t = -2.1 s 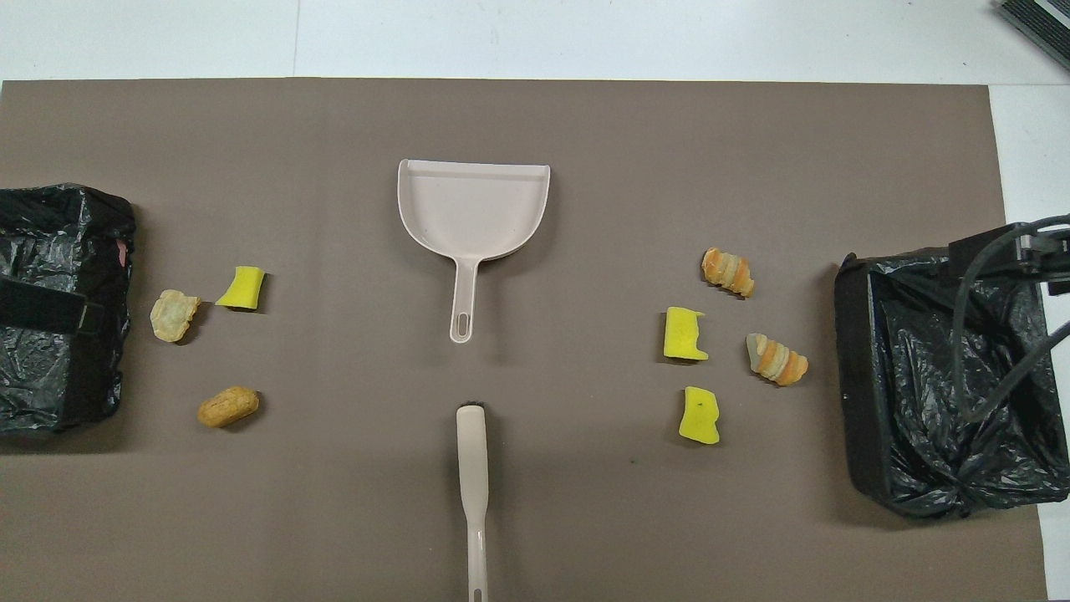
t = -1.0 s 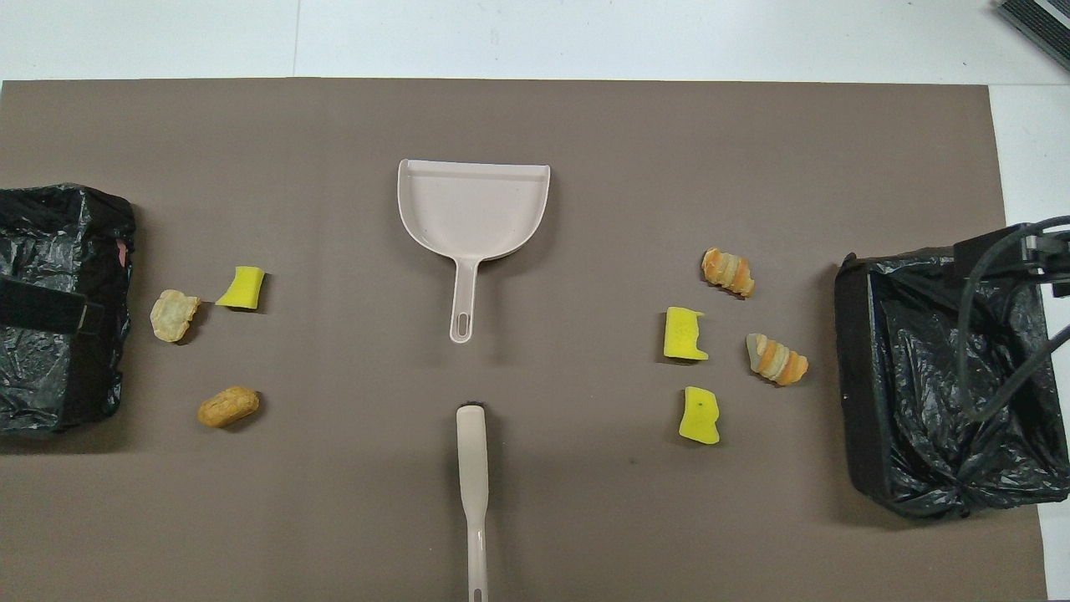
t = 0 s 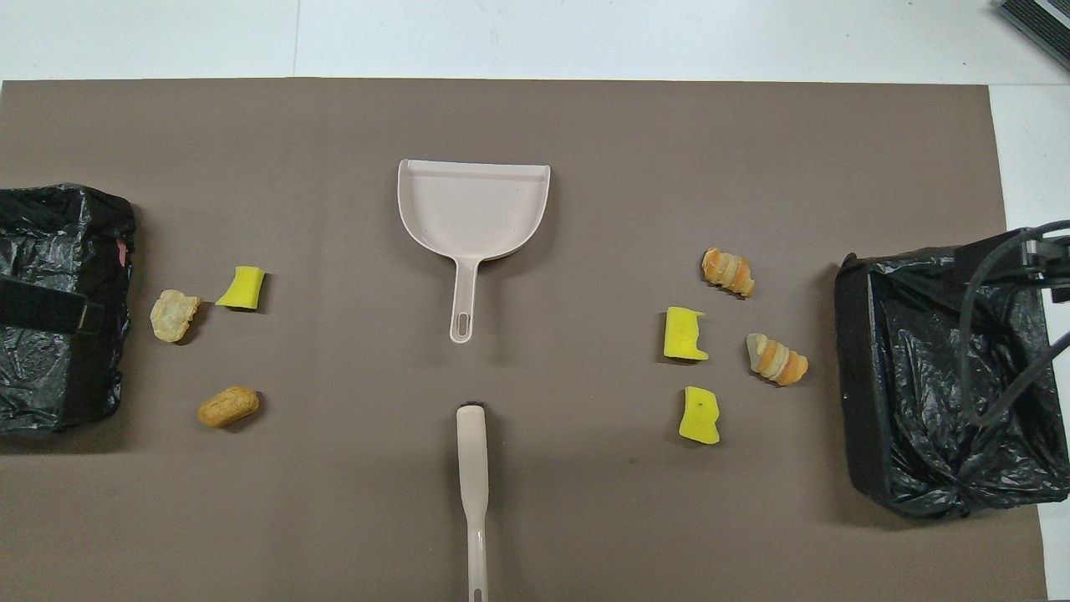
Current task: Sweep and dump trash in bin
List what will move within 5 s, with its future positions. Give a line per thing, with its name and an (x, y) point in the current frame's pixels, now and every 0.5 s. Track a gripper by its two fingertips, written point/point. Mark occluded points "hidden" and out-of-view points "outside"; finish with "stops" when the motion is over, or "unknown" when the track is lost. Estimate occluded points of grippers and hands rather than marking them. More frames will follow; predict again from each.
beige dustpan: (473, 224) (473, 224) (473, 224) (473, 224) (473, 224) (473, 224) (473, 224) (473, 224) (471, 222) (469, 204) (493, 176)
robot's left gripper: (87, 318)/outside (87, 318)/outside (87, 318)/outside (87, 319)/outside (122, 355)/(15, 354) (279, 462)/(189, 459) (420, 500)/(343, 498) (454, 523)/(383, 521) (476, 546)/(406, 541) (497, 536)/(432, 533) (500, 552)/(445, 549)
robot's right gripper: (1052, 289)/(950, 281) (1046, 305)/(945, 298) (952, 314)/(853, 311) (752, 327)/(661, 323) (631, 245)/(555, 236) (556, 245)/(490, 236) (501, 281)/(439, 278) (493, 291)/(442, 289) (478, 301)/(453, 301) (484, 287)/(463, 288) (554, 247)/(534, 257)

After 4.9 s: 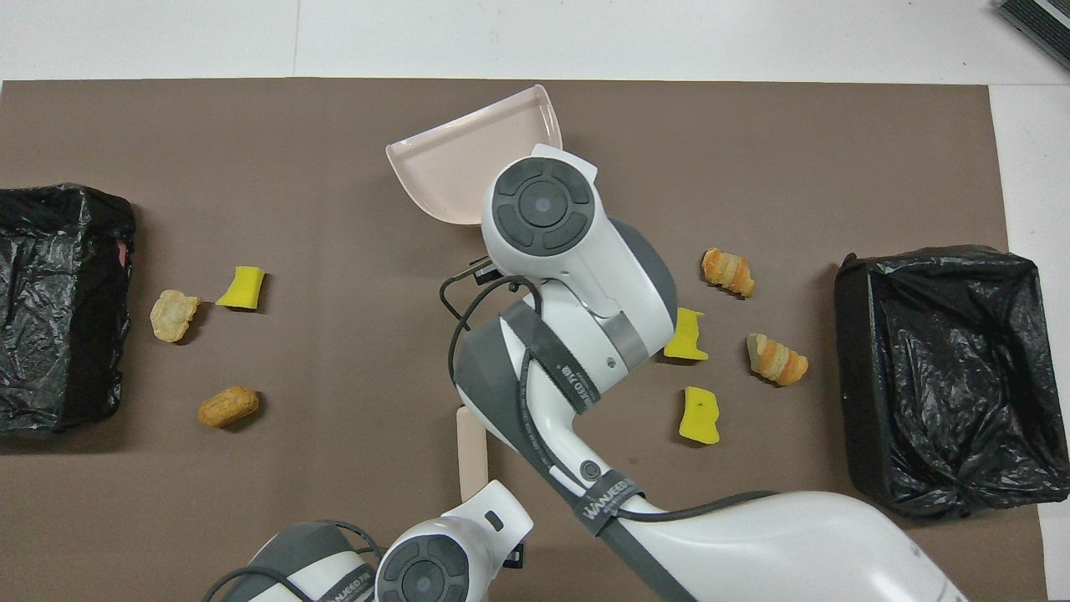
beige dustpan: (487, 169) (514, 202) (539, 271) (534, 323) (526, 330) (523, 328) (522, 326) stops
beige hand brush: (473, 500) (467, 504) (368, 500) (197, 448) (173, 414) (220, 393) (292, 346) (167, 346) (158, 352) (213, 335) (208, 326)
yellow sponge piece: (242, 289) (242, 289) (242, 289) (242, 289) (242, 289) (243, 288) (263, 268) stops
brown oval nugget: (229, 406) (229, 406) (229, 406) (229, 406) (229, 406) (270, 396) (336, 390) stops
robot's left gripper: (500, 546)/(440, 542) (478, 564)/(460, 564) (402, 561)/(382, 566) (215, 503)/(194, 512) (181, 469)/(160, 474) (237, 443)/(218, 448) (313, 400)/(296, 407) (181, 403)/(160, 409) (151, 408)/(129, 411) (246, 383)/(228, 390) (217, 378)/(196, 384)
robot's right gripper: (538, 255)/(517, 264) (593, 242)/(579, 259) (632, 269)/(630, 290) (622, 299)/(624, 321) (614, 302)/(617, 323) stops

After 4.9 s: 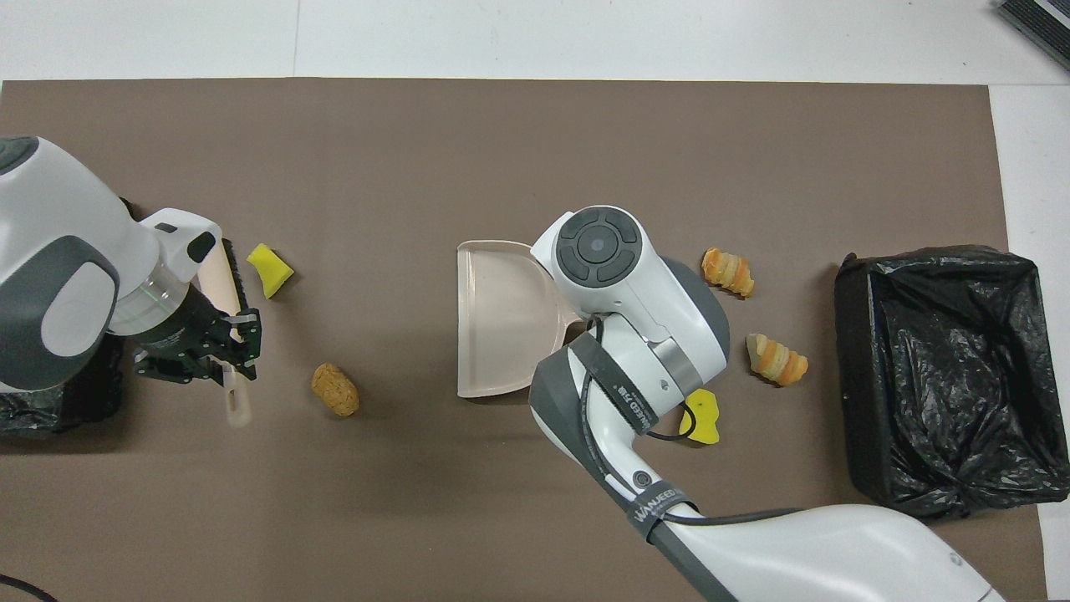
beige dustpan: (520, 319) (519, 317) (516, 312) (508, 304) (504, 298) stops
beige hand brush: (226, 316) (147, 361) (126, 377) (157, 350) (174, 320) (155, 312) (118, 316) (146, 308) (264, 311) (377, 330) (386, 312)
small striped croissant: hidden (166, 314) (157, 314) (166, 294) (185, 275) (195, 264) (194, 261) (216, 265) (298, 279) (408, 303) (450, 308)
yellow sponge piece: (269, 269) (269, 269) (269, 269) (269, 269) (269, 269) (269, 269) (269, 269) (280, 272) (328, 282) (433, 305) (496, 306)
robot's left gripper: (248, 371)/(228, 379) (146, 413)/(123, 417) (132, 439)/(108, 441) (185, 398)/(166, 405) (224, 353)/(207, 364) (145, 375)/(123, 376) (100, 373)/(77, 372) (137, 358)/(116, 359) (271, 362)/(253, 363) (396, 388)/(378, 390) (394, 358)/(375, 364)
robot's right gripper: (611, 300)/(612, 321) (609, 300)/(609, 320) (608, 298)/(608, 319) (599, 294)/(597, 315) stops

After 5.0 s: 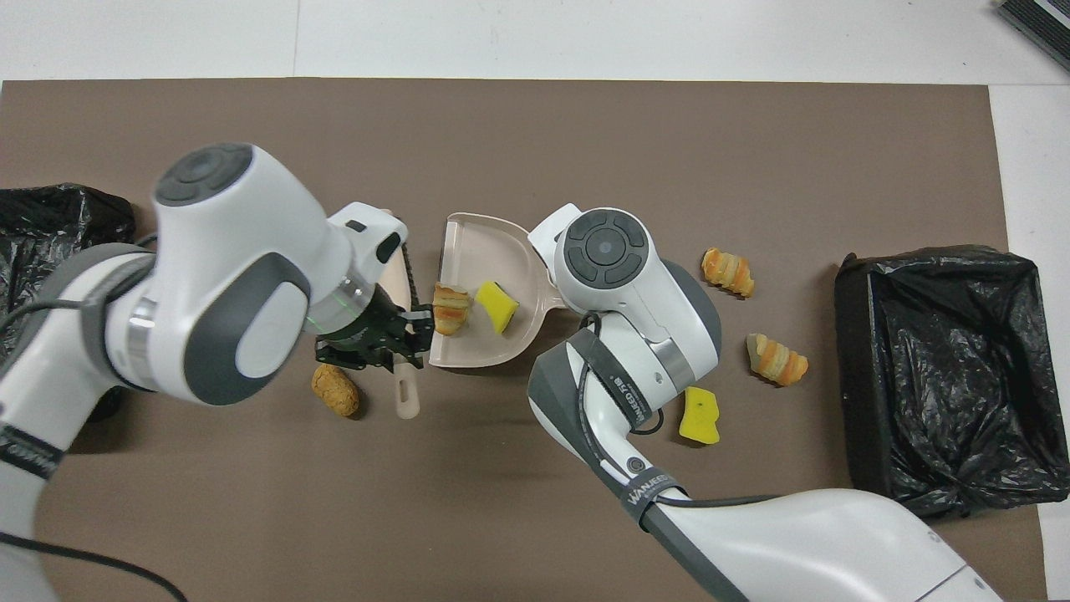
beige dustpan: (502, 294) (502, 294) (502, 294) (502, 294) (502, 295) (503, 296) (503, 296) (503, 296) (509, 295) (556, 285) (640, 279)
beige hand brush: (400, 306) (228, 376) (304, 442) (386, 395) (415, 370) (358, 375) (372, 386) (424, 380) (440, 368) (416, 422) (427, 473)
small striped croissant: (450, 308) (450, 308) (450, 308) (450, 308) (457, 303) (458, 303) (458, 303) (479, 291) (500, 282) (544, 273) (624, 268)
yellow sponge piece: (495, 306) (513, 304) (513, 304) (513, 304) (514, 305) (516, 306) (517, 306) (522, 302) (533, 298) (581, 288) (667, 280)
brown oval nugget: (336, 390) (336, 390) (336, 390) (408, 346) (435, 332) (419, 335) (419, 333) (457, 328) (493, 325) (542, 320) (629, 320)
robot's left gripper: (409, 359)/(391, 365) (262, 418)/(242, 431) (333, 484)/(316, 494) (415, 439)/(398, 446) (465, 410)/(449, 418) (385, 412)/(367, 418) (372, 450)/(355, 454) (447, 431)/(430, 434) (458, 413)/(442, 417) (393, 461)/(374, 465) (456, 544)/(436, 546)
robot's right gripper: (592, 291)/(590, 311) (592, 291)/(590, 311) (592, 291)/(590, 311) (593, 291)/(591, 311) (593, 291)/(592, 311) (594, 290)/(593, 310) (594, 290)/(593, 310) (595, 289)/(594, 309) (596, 288)/(595, 309) (618, 271)/(618, 291) (748, 256)/(751, 278)

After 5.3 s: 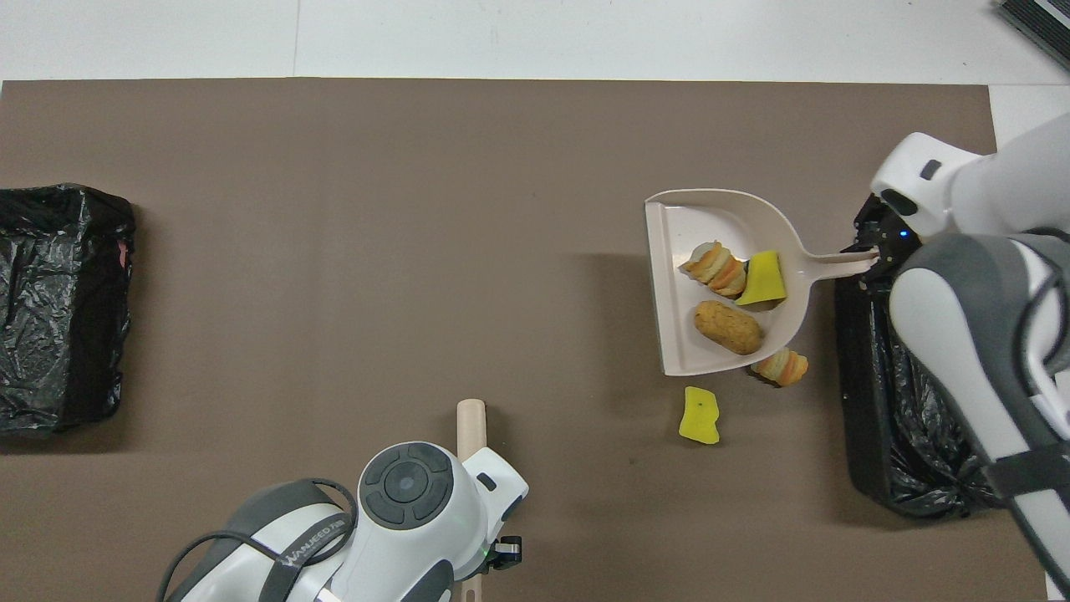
beige dustpan: (736, 279) (876, 284) (995, 307) (1025, 331) (1014, 337) (1017, 351) (1042, 355) (1063, 343) (969, 282) (812, 202) (662, 164)
beige hand brush: (471, 502) (463, 490) (457, 484) stops
small striped croissant: (714, 268) (848, 271) (968, 295) (1000, 316) (950, 325) (892, 344) stops
yellow sponge piece: (762, 279) (900, 287) (1020, 313) (1052, 333) (1015, 337) (970, 346) (949, 352) (936, 358) stops
brown oval nugget: (727, 326) (861, 336) (978, 362) (1010, 380) (960, 391) (907, 419) (899, 425) stops
robot's left gripper: (482, 563)/(463, 564) (477, 546)/(459, 547) (471, 539)/(454, 540) (444, 455)/(388, 470) (318, 368)/(252, 390) (189, 352)/(119, 364) (89, 345)/outside (66, 348)/outside stops
robot's right gripper: (850, 254)/(854, 277) (998, 267)/(1001, 292) outside outside outside outside outside outside outside (907, 266)/(885, 283) (702, 261)/(678, 267)

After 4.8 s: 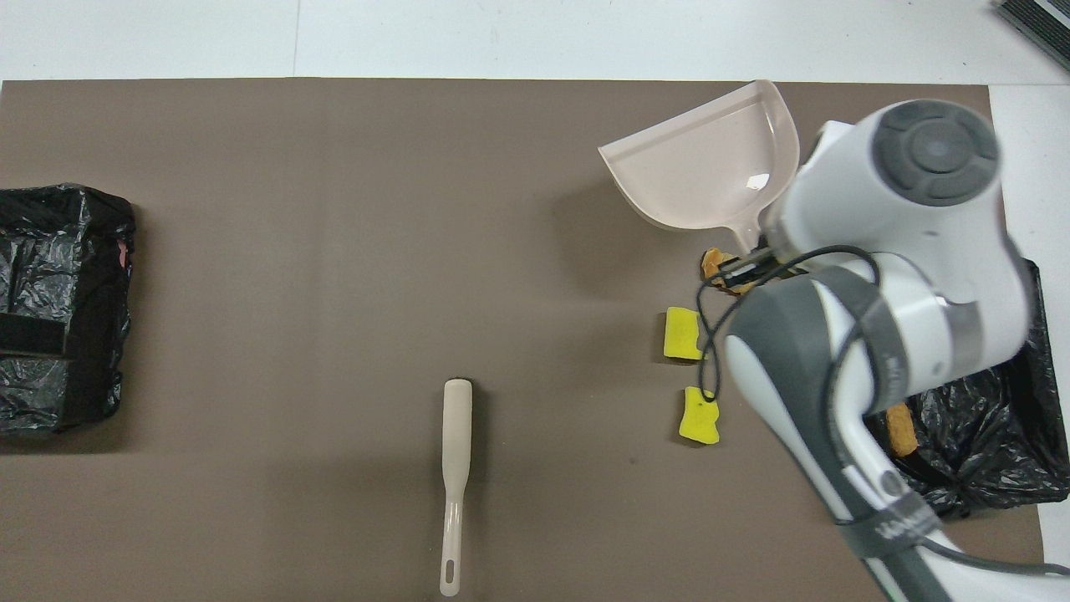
beige dustpan: (712, 169) (586, 179) (470, 222) (452, 237) stops
robot's left gripper: (65, 348)/outside (64, 348)/outside (63, 348)/outside (61, 348)/outside (59, 348)/outside (67, 335)/outside (208, 242)/(129, 256) (298, 205)/(227, 219) (401, 229)/(334, 238) (441, 275)/(378, 279) (466, 311)/(404, 312)
robot's right gripper: (769, 263)/(745, 272) (593, 261)/(569, 263) (474, 303)/(453, 303) (467, 317)/(432, 316) (479, 303)/(411, 299) (506, 344)/(430, 338) (481, 465)/(408, 465) (470, 536)/(406, 537) (471, 545)/(420, 545) (460, 543)/(430, 542) (458, 546)/(439, 545)

